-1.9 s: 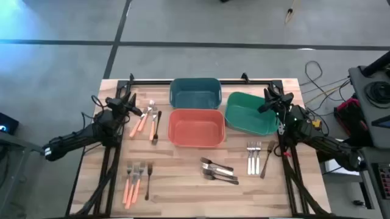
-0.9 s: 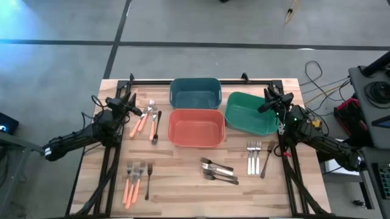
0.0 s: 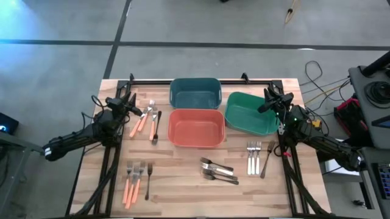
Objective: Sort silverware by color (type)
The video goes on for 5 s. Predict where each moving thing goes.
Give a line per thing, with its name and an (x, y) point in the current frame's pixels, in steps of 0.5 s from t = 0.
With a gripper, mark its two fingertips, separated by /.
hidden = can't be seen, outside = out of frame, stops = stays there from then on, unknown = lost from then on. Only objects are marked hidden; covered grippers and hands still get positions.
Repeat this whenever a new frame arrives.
robot's left gripper: (132, 92)/(136, 94) (132, 92)/(136, 94) (132, 92)/(136, 94) (132, 92)/(136, 94) (132, 92)/(136, 93) (140, 97)/(139, 100) (162, 99)/(162, 103) (170, 129)/(171, 134) (174, 141)/(175, 146) (175, 142)/(176, 147) (179, 145)/(180, 150)
robot's right gripper: (262, 90)/(265, 89) (262, 90)/(265, 89) (262, 90)/(265, 89) (252, 97)/(253, 95) (250, 94)/(252, 92) (248, 101)/(249, 99) (246, 108)/(246, 106) (252, 126)/(252, 123) (234, 150)/(234, 146) (231, 162)/(231, 158) (229, 170)/(229, 166)

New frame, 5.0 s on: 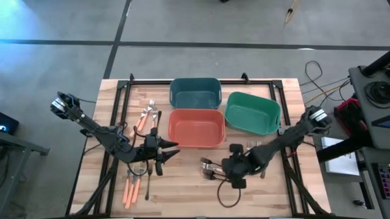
dark metal fork: (216, 164) (216, 164) (216, 164) (216, 164) (216, 164) (216, 164) (216, 165) (216, 165) (215, 166) (196, 136) (196, 126)
robot's left gripper: (179, 145)/(180, 150) (178, 144)/(179, 149) (178, 143)/(179, 149) (178, 143)/(179, 149) (178, 144)/(179, 149) (178, 143)/(179, 149) (178, 143)/(179, 149) (177, 143)/(178, 148) (175, 139)/(176, 144) (165, 125)/(166, 131) (161, 122)/(162, 128)
robot's right gripper: (229, 170)/(229, 166) (221, 170)/(221, 166) (218, 166)/(218, 163) (214, 168)/(215, 159) (214, 167)/(216, 158) (214, 167)/(216, 158) (215, 164)/(215, 162) (215, 165)/(215, 164) (214, 163)/(214, 163) (196, 133)/(196, 133) (193, 125)/(193, 125)

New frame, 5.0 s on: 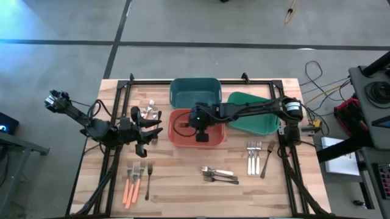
dark metal fork: (196, 126) (196, 130) (196, 128) (197, 131) (197, 135) stops
robot's left gripper: (161, 122)/(162, 128) (162, 122)/(163, 128) (162, 123)/(163, 128) (162, 123)/(163, 128) (162, 123)/(163, 129) (162, 123)/(163, 128) (164, 124)/(165, 129) (167, 132)/(169, 135) (168, 121)/(169, 122) (156, 114)/(159, 113) (150, 114)/(154, 114)
robot's right gripper: (193, 125)/(193, 125) (194, 129)/(194, 129) (193, 126)/(193, 126) (196, 133)/(196, 133) (196, 135)/(196, 135) (195, 135)/(196, 133) (195, 132)/(196, 127) (216, 123)/(216, 119) (226, 119)/(226, 117) (225, 109)/(226, 108) (222, 87)/(223, 87)

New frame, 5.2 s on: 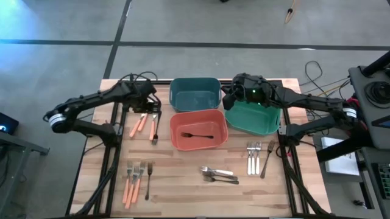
orange-handled fork: (146, 116) (146, 116) (146, 116) (146, 116) (146, 116) (146, 116) (152, 107) (167, 85) (181, 63) (191, 76) (194, 90)
robot's left gripper: (147, 112)/(151, 112) (144, 117)/(148, 119) (142, 118)/(146, 119) (143, 118)/(147, 119) (143, 118)/(147, 120) (144, 119)/(147, 120) (143, 117)/(144, 118) (154, 91)/(155, 91) (180, 65)/(180, 66) (189, 78)/(189, 79) (190, 91)/(190, 92)
robot's right gripper: (221, 88)/(222, 87) (225, 80)/(226, 80) (227, 78)/(228, 78) (227, 78)/(228, 78) (227, 79)/(228, 78) (227, 79)/(228, 78) (227, 79)/(228, 78) (227, 79)/(228, 78) (233, 75)/(234, 74) (237, 73)/(238, 72) (236, 74)/(237, 73)

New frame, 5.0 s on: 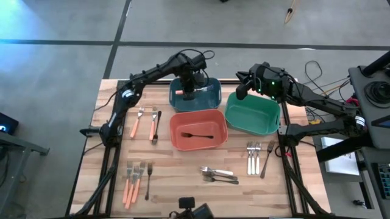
orange-handled fork: (194, 90) (195, 93) (196, 94) (195, 96) stops
robot's left gripper: (190, 91)/(190, 92) (190, 94)/(190, 95) (191, 96)/(191, 97) (192, 96)/(192, 97) (191, 95)/(192, 98) (194, 83)/(195, 85) (192, 76)/(194, 79) (189, 88)/(190, 91) (182, 91)/(183, 95) stops
robot's right gripper: (236, 74)/(237, 73) (236, 74)/(237, 73) (236, 74)/(237, 73) (236, 74)/(237, 73) (236, 74)/(237, 73) (237, 72)/(238, 71) (232, 82)/(233, 81) (226, 106)/(226, 106) (237, 153)/(237, 153) (268, 160)/(268, 160) (262, 160)/(263, 160)

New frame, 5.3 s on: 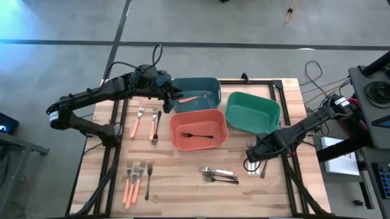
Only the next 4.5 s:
white-handled fork: (258, 158) (258, 158) (257, 158) (257, 159) (256, 160) (255, 165) (241, 145) (237, 116) (244, 109) (250, 112)
robot's left gripper: (182, 92)/(183, 95) (182, 92)/(183, 95) (181, 90)/(183, 93) (181, 90)/(183, 93) (181, 90)/(183, 93) (182, 89)/(183, 92) (182, 88)/(184, 92) (182, 91)/(184, 94) (175, 89)/(176, 92) (175, 86)/(176, 89)
robot's right gripper: (261, 158)/(265, 157) (257, 159)/(263, 158) (256, 159)/(262, 158) (256, 159)/(259, 159) (258, 159)/(259, 159) (256, 164)/(257, 164) (237, 142)/(238, 142) (236, 111)/(236, 111) (248, 107)/(248, 106) (253, 114)/(254, 113)

